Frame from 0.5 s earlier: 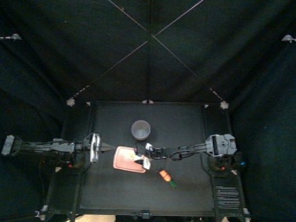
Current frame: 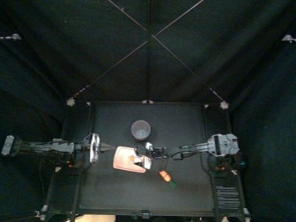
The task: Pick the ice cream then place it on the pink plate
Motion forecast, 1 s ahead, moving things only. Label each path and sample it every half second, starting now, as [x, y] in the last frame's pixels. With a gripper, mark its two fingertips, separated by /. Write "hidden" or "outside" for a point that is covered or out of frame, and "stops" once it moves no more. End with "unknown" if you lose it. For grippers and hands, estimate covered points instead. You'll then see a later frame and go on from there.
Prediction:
right gripper: [133, 163]/[135, 149] [156, 152]/[157, 140] [176, 156]/[176, 143]

